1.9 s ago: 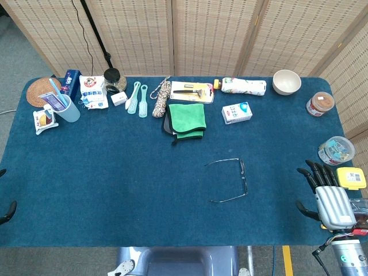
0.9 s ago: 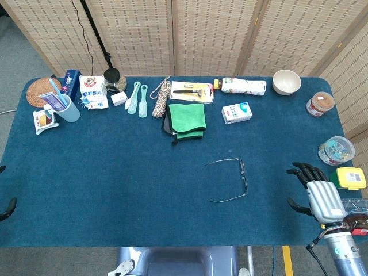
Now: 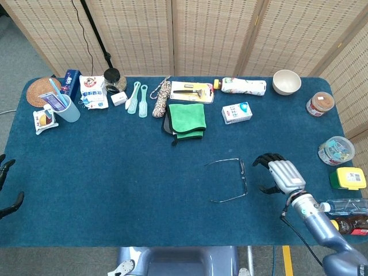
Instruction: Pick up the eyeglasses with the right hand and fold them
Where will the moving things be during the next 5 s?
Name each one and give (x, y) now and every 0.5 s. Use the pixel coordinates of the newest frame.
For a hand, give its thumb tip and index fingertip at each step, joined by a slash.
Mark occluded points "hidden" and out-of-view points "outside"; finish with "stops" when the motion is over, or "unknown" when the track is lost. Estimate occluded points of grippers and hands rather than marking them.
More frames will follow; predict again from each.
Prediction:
thin-framed eyeglasses: (231, 179) (231, 179) (231, 179) (223, 181) (219, 183) (219, 183) (220, 183) (225, 183) (231, 183) stops
left robot hand: (22, 193)/(14, 160) (21, 192)/(13, 160) (19, 193)/(10, 162) (13, 195)/(3, 164) (9, 195)/(0, 165) stops
right robot hand: (260, 187)/(254, 165) (252, 186)/(243, 166) (247, 183)/(240, 165) (239, 184)/(230, 165) (234, 184)/(223, 160) (235, 194)/(219, 161) (233, 189)/(220, 158) (237, 181)/(227, 154) (242, 182)/(231, 153) (246, 186)/(235, 158) (251, 190)/(239, 164)

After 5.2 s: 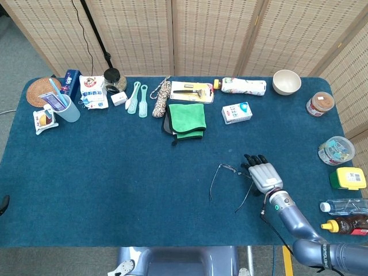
thin-framed eyeglasses: (233, 183) (234, 183) (234, 184) (234, 184) (232, 184) (229, 183) (231, 180) (234, 178) (236, 171) stops
left robot hand: (8, 195)/(0, 166) (7, 195)/(0, 165) (5, 195)/(0, 165) (5, 195)/(0, 165) (3, 195)/(0, 165) (1, 196)/(0, 166) (0, 196)/(0, 166) (0, 197)/(0, 167) outside outside (0, 197)/(0, 167)
right robot hand: (253, 191)/(241, 166) (250, 191)/(240, 169) (252, 191)/(241, 168) (253, 193)/(243, 170) (250, 192)/(240, 173) (245, 187)/(238, 172) (244, 180)/(239, 166) (246, 172)/(240, 159) (242, 163)/(237, 144) (241, 168)/(232, 146) (234, 180)/(222, 153)

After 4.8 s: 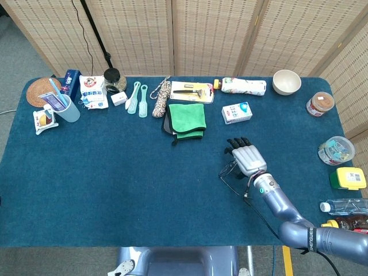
thin-framed eyeglasses: (236, 171) (236, 171) (236, 171) (237, 170) (238, 169) (240, 168) (242, 167) (243, 167) (244, 167) stops
right robot hand: (237, 176)/(225, 152) (229, 186)/(217, 154) (227, 187)/(217, 155) (230, 185)/(221, 156) (233, 185)/(224, 156) (236, 184)/(228, 159) (238, 183)/(230, 159) (239, 181)/(232, 158) (239, 178)/(234, 158) (240, 175)/(235, 156) (243, 174)/(237, 155)

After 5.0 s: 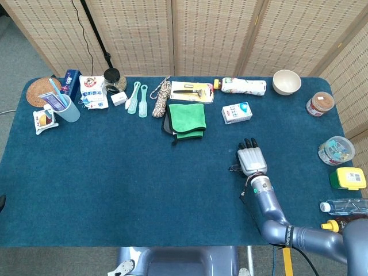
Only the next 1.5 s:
left robot hand: (4, 195)/(0, 166) (5, 196)/(0, 166) (4, 202)/(0, 172) (8, 209)/(0, 178)
right robot hand: (243, 174)/(237, 155) (251, 179)/(247, 148) (259, 178)/(255, 153) (281, 189)/(281, 163)

